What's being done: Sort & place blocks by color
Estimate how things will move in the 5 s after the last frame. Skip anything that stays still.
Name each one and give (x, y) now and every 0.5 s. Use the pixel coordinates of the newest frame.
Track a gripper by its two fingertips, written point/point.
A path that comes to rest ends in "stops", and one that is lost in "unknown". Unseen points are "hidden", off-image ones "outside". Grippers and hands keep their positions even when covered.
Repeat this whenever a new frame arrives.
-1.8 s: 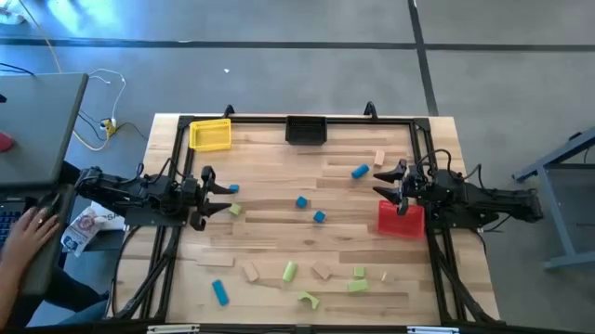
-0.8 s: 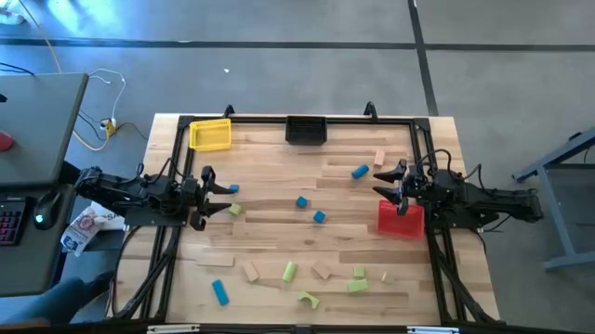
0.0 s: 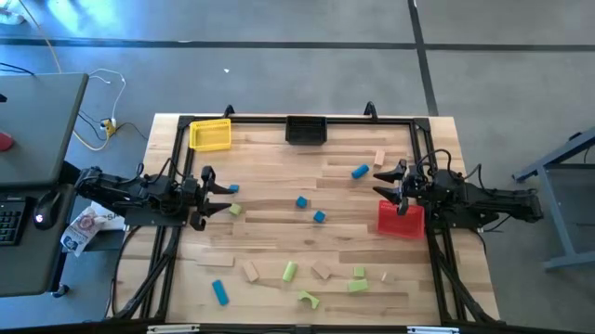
robot's left gripper: (234, 194)/(232, 205) (234, 194)/(232, 205) (234, 194)/(232, 205) (233, 194)/(231, 204) (234, 183)/(234, 193) (231, 172)/(233, 182) (233, 166)/(237, 177) (235, 187)/(242, 195) (234, 200)/(242, 207) (231, 205)/(240, 212) (229, 206)/(238, 214)

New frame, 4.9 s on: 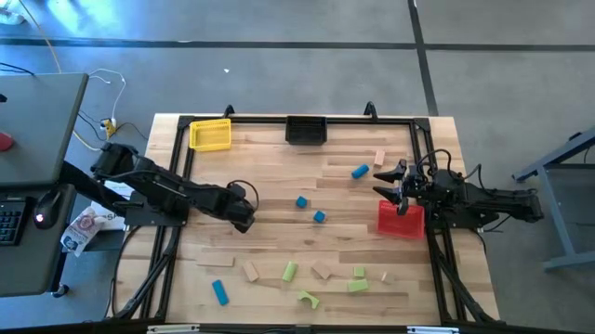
green cube: hidden hidden hidden (291, 160) (289, 106) (297, 112) (298, 122) (297, 128) hidden (306, 131) (306, 132)
robot's left gripper: (230, 206)/(239, 213) (235, 207)/(239, 211) (271, 199)/(274, 204) (297, 152)/(300, 158) (288, 104)/(292, 109) (294, 108)/(298, 113) (296, 122)/(299, 127) (293, 129)/(296, 134) (292, 126)/(296, 134) (292, 123)/(297, 132) (280, 130)/(283, 140)

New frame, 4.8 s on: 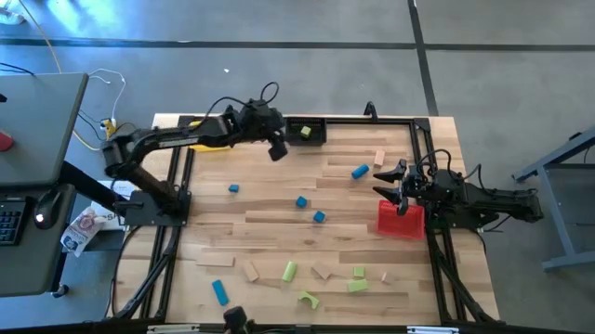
robot's left gripper: (286, 125)/(290, 135) (271, 143)/(273, 154) (266, 167)/(269, 178) (269, 172)/(271, 184) stops
robot's right gripper: (373, 187)/(373, 177) (376, 178)/(376, 169) (381, 164)/(382, 156) (366, 158)/(373, 149) (355, 166)/(359, 155) (363, 174)/(361, 163) (362, 179)/(359, 168) (362, 179)/(361, 175) (358, 177)/(359, 173) (377, 191)/(380, 187) (388, 217)/(391, 213)

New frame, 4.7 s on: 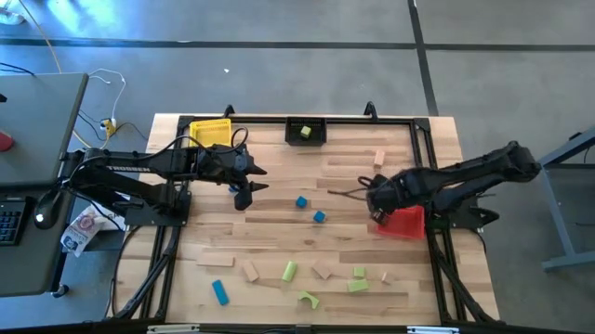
robot's left gripper: (267, 174)/(268, 185) (267, 174)/(268, 186) (267, 190)/(266, 202) (265, 204)/(262, 217) (259, 227)/(253, 239) (262, 233)/(255, 244) (255, 255)/(246, 265) (252, 263)/(243, 272) (253, 266)/(244, 275) (253, 264)/(245, 273) (256, 262)/(252, 267)
robot's right gripper: (382, 203)/(385, 199) (390, 222)/(393, 218) (394, 225)/(398, 221) (396, 221)/(401, 214) (394, 217)/(400, 210) (379, 205)/(385, 197) (379, 195)/(384, 188) (377, 195)/(384, 187) (376, 195)/(382, 188) (375, 195)/(381, 188) (371, 197)/(377, 190)

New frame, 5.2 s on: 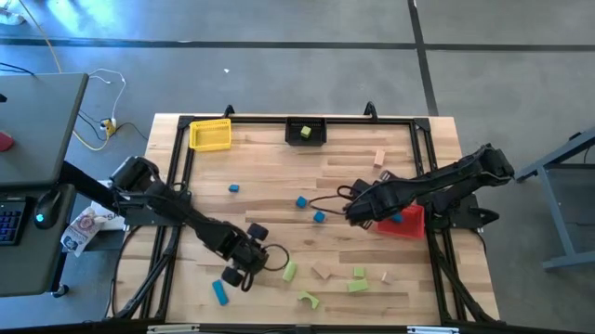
robot's left gripper: (258, 256)/(255, 262) (254, 209)/(252, 215) (237, 161)/(238, 167) (216, 133)/(219, 138) (207, 136)/(211, 140) (210, 132)/(214, 136) (211, 135)/(216, 140) (211, 135)/(218, 142) (216, 135)/(224, 143) (231, 137)/(238, 146) (235, 143)/(242, 152)
robot's right gripper: (365, 201)/(371, 193) (347, 206)/(352, 198) (338, 200)/(343, 192) (334, 193)/(340, 185) (330, 206)/(334, 199) (331, 231)/(333, 222) (334, 249)/(336, 239) (348, 267)/(349, 258) (359, 271)/(360, 262) (359, 273)/(360, 264) (360, 277)/(361, 268)

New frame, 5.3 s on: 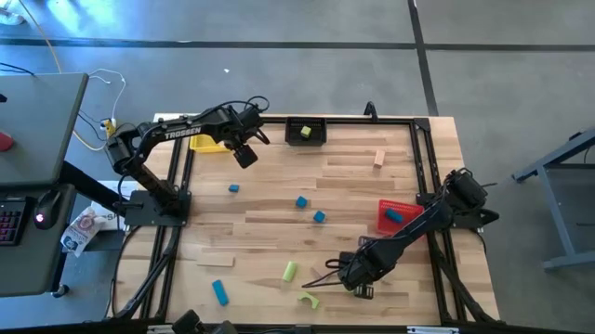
robot's left gripper: (236, 143)/(242, 152) (240, 147)/(245, 158) (244, 158)/(248, 169) (243, 164)/(246, 175) (246, 171)/(248, 183) (246, 184)/(248, 196) (241, 203)/(242, 216) (229, 228)/(232, 241) (220, 250)/(216, 264) (229, 274)/(219, 286) (227, 277)/(218, 288)
robot's right gripper: (359, 275)/(360, 270) (343, 255)/(344, 250) (322, 206)/(323, 201) (313, 168)/(315, 163) (312, 134)/(315, 131) (314, 140)/(316, 137) (315, 138)/(321, 132) (314, 135)/(319, 130) (308, 137)/(314, 131) stops

